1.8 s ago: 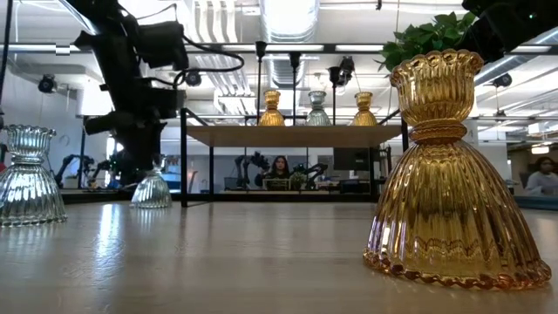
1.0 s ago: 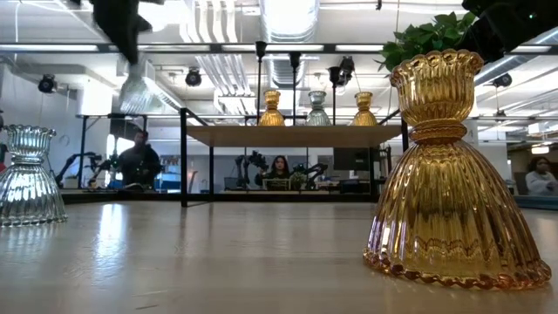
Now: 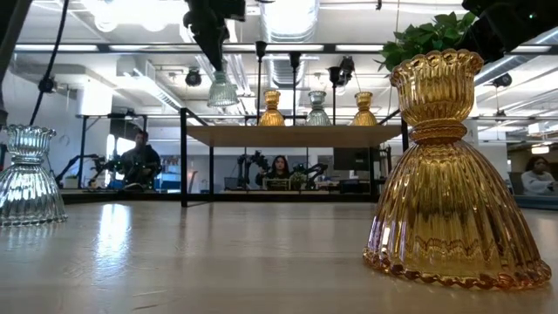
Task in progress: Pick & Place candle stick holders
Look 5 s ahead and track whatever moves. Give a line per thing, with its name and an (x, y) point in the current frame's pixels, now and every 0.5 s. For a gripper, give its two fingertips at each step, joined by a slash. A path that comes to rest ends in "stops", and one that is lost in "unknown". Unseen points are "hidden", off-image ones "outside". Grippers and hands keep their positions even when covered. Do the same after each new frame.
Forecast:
clear ribbed glass candlestick holder: (222, 85) (223, 96) (224, 106) stops
robot's left gripper: (217, 70)/(217, 70) (220, 85)/(220, 85) (218, 96)/(218, 96) (222, 97)/(222, 97) (221, 100)/(221, 100) (221, 102)/(221, 102) (222, 103)/(221, 102) (223, 102)/(222, 102) (223, 102)/(222, 102) (223, 101)/(221, 100) (222, 77)/(221, 76)

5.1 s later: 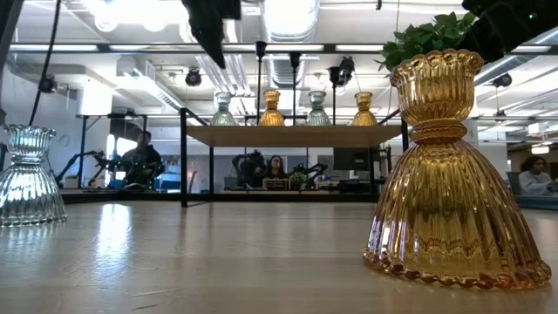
clear ribbed glass candlestick holder: (27, 177) (27, 177) (27, 177) (27, 177) (27, 177) (27, 177) (27, 177) (27, 177) (27, 177) (35, 177) (59, 177)
robot's left gripper: (221, 67)/(220, 66) (177, 10)/(174, 5) outside (191, 29)/(181, 22) (178, 22)/(167, 12) (101, 51)/(97, 46) (54, 52)/(43, 39) (24, 77)/outside (14, 111)/outside (24, 137)/outside (56, 150)/(54, 149)

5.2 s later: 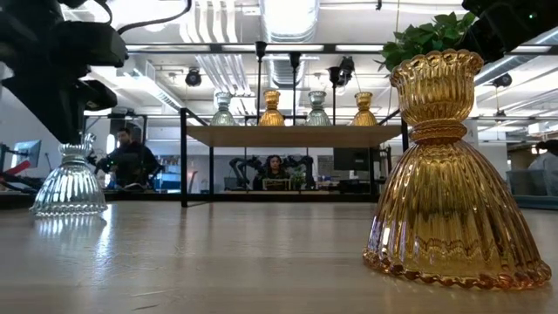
clear ribbed glass candlestick holder: (71, 176) (106, 176) (168, 177) (199, 179) (220, 180) (225, 181) (225, 181) (225, 181) (235, 181) (253, 182) (257, 182)
robot's left gripper: (60, 147)/(58, 146) (107, 138)/(106, 138) (158, 161)/(157, 161) (202, 149)/(201, 149) (218, 136)/(214, 136) (222, 94)/(221, 91) (188, 131)/(187, 127) (191, 150)/(190, 149) (223, 166)/(223, 167) (242, 165)/(244, 166) (248, 158)/(253, 159)

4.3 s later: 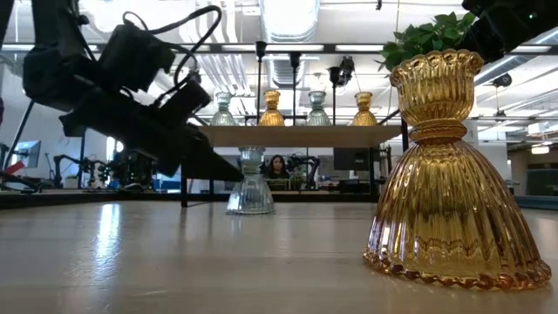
clear ribbed glass candlestick holder: (251, 181) (255, 182) (259, 182) (260, 166) (257, 126) (254, 85) (244, 92) (238, 104) stops
robot's left gripper: (238, 170)/(240, 171) (244, 163)/(247, 163) (257, 161)/(262, 162) (275, 164)/(281, 164) (281, 134)/(286, 131) (257, 72)/(264, 68) (245, 83)/(253, 82) (239, 98)/(247, 97) (240, 101)/(248, 100) (239, 103)/(251, 101) (242, 100)/(254, 97)

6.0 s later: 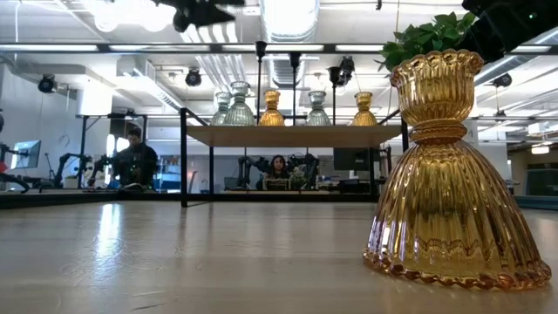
robot's left gripper: (234, 17)/(242, 2) outside outside (136, 92)/(126, 85) (139, 78)/(130, 71) (137, 72)/(128, 65) stops
robot's right gripper: (430, 70)/(429, 70) (430, 70)/(429, 70) (430, 70)/(429, 70) (430, 70)/(429, 70) (412, 36)/(412, 39) outside outside outside (533, 98)/(532, 99) outside/(513, 165) (483, 120)/(429, 152)

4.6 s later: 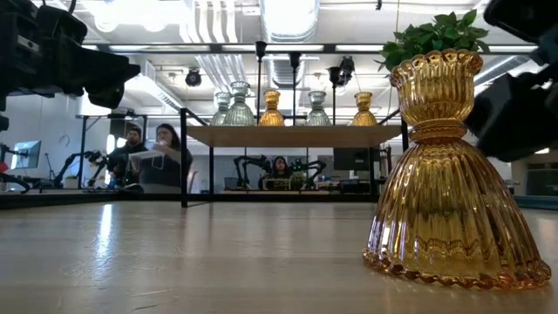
amber ribbed glass candlestick holder: (450, 173) (452, 173) (455, 173) (400, 146) (337, 91) (335, 84) (342, 95) (347, 104) stops
robot's right gripper: outside/(490, 150) (483, 114)/(424, 146) (454, 101)/(393, 145) (371, 116)/(354, 137) (300, 51)/(305, 67) (323, 72)/(331, 78) (335, 82)/(343, 87) (335, 98)/(343, 102) (337, 101)/(345, 104) (337, 101)/(345, 104) (331, 99)/(346, 105)

